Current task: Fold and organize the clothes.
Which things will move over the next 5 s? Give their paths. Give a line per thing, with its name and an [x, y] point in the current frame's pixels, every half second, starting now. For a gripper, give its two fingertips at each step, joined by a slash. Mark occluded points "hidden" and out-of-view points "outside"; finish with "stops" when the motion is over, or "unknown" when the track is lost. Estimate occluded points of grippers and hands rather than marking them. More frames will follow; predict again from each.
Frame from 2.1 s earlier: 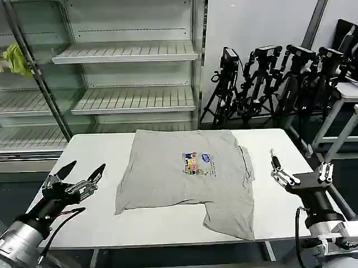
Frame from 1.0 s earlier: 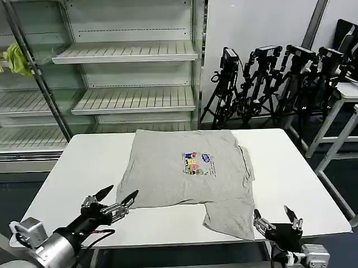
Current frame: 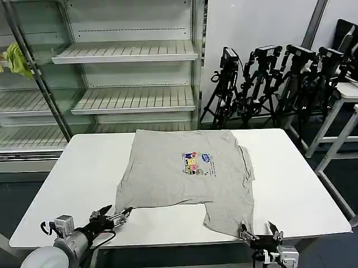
grey printed T-shirt: [190, 178] [190, 178] [191, 178] [191, 178] [191, 178] [192, 179] [192, 183] [191, 188] [190, 184] [189, 178] [187, 173]
robot's left gripper: [113, 204]/[130, 205] [113, 205]/[130, 207] [118, 206]/[129, 207] [123, 207]/[125, 207] [124, 205]/[125, 205] [122, 205]/[123, 205] [116, 212]/[117, 212] [110, 221]/[111, 221] [111, 208]/[112, 208] [116, 189]/[117, 190] [116, 181]/[117, 181]
robot's right gripper: [243, 220]/[265, 220] [238, 224]/[260, 223] [250, 224]/[250, 224] [252, 224]/[252, 224] [254, 222]/[254, 222] [257, 222]/[257, 222] [265, 227]/[265, 227] [269, 229]/[269, 229] [261, 196]/[261, 196] [256, 185]/[256, 185] [257, 173]/[257, 173]

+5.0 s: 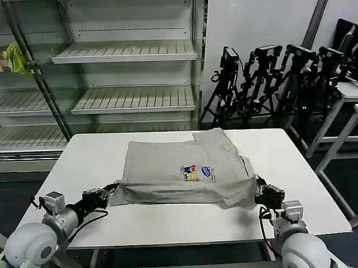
robot's left gripper: [116, 181]/[117, 181] [115, 176]/[116, 176] [115, 175]/[116, 176] [111, 173]/[127, 177] [112, 171]/[129, 175] [108, 177]/[126, 181] [112, 192]/[130, 196] [114, 195]/[131, 199] [114, 193]/[131, 197] [121, 190]/[128, 192] [125, 191]/[126, 192]
robot's right gripper: [257, 173]/[257, 173] [255, 161]/[255, 161] [250, 157]/[250, 157] [241, 162]/[261, 156] [247, 160]/[266, 155] [246, 177]/[266, 172] [239, 196]/[259, 190] [238, 196]/[256, 191] [239, 196]/[255, 191] [245, 194]/[250, 193] [247, 195]/[247, 195]

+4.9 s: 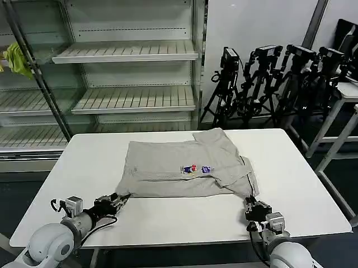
grey printed T-shirt: [189, 167] [189, 168] [188, 171] [186, 182] [187, 193] [188, 200] stops
robot's left gripper: [124, 191]/[126, 191] [125, 192]/[126, 193] [122, 195]/[124, 196] [114, 204]/[116, 205] [112, 222]/[114, 223] [105, 232]/[119, 239] [101, 230]/[121, 239] [99, 225]/[120, 234] [96, 197]/[117, 206] [91, 170]/[110, 177] [101, 162]/[117, 167]
robot's right gripper: [247, 194]/[247, 194] [246, 195]/[246, 195] [249, 198]/[249, 198] [256, 208]/[256, 208] [263, 222]/[263, 222] [258, 236]/[277, 228] [259, 238]/[280, 228] [261, 229]/[283, 221] [260, 190]/[283, 183] [248, 154]/[267, 148] [228, 142]/[243, 137]

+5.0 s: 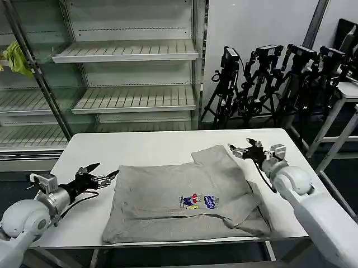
robot's left gripper: [101, 162]/[117, 167] [111, 162]/[126, 167] [119, 160]/[133, 166] [124, 162]/[137, 168] [127, 163]/[137, 168] [124, 160]/[137, 166] [121, 161]/[132, 167] [124, 164]/[129, 166] [125, 166]/[127, 167] [125, 166]/[126, 166] [122, 165]/[123, 165]
robot's right gripper: [228, 142]/[243, 137] [217, 141]/[231, 137] [215, 145]/[229, 141] [213, 151]/[227, 147] [211, 149]/[225, 145] [212, 149]/[224, 145] [212, 149]/[224, 145] [217, 149]/[219, 148] [218, 150]/[218, 150] [219, 150]/[219, 150] [223, 141]/[223, 141]

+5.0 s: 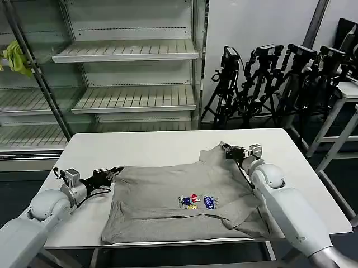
grey printed T-shirt: [188, 201] [189, 200] [189, 207] [189, 212] [189, 215] stops
robot's left gripper: [122, 165]/[123, 165] [120, 166]/[121, 167] [119, 175]/[120, 175] [118, 185]/[119, 186] [115, 193]/[117, 194] [109, 194]/[124, 206] [105, 192]/[121, 204] [103, 196]/[120, 204] [106, 211]/[123, 216] [108, 215]/[126, 221] [107, 209]/[124, 213]
robot's right gripper: [223, 141]/[223, 141] [231, 140]/[231, 140] [230, 158]/[230, 158] [234, 171]/[234, 171] [241, 180]/[241, 180] [234, 193]/[251, 182] [240, 190]/[257, 178] [248, 166]/[269, 155] [246, 156]/[267, 146] [240, 157]/[262, 146] [241, 160]/[262, 150]

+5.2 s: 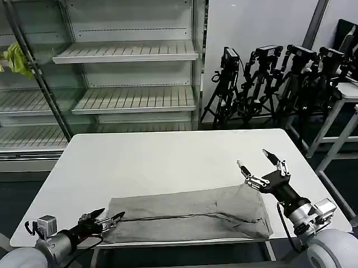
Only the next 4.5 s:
grey printed T-shirt: [189, 216] [189, 216] [189, 216] [185, 216] [166, 216] [146, 215] [133, 214] [141, 213] [154, 212] [166, 213]
robot's left gripper: [106, 206]/[123, 209] [111, 210]/[118, 210] [114, 215]/[120, 216] [120, 222]/[121, 222] [113, 217]/[113, 217] [81, 210]/[82, 210] [57, 203]/[58, 203] [83, 193]/[84, 193] [120, 189]/[121, 189] [149, 195]/[150, 195]
robot's right gripper: [240, 160]/[262, 150] [238, 162]/[260, 153] [237, 164]/[258, 155] [238, 165]/[259, 156] [235, 162]/[256, 153] [230, 154]/[250, 145] [227, 152]/[247, 143] [231, 152]/[251, 142] [241, 152]/[262, 142] [244, 154]/[266, 143]

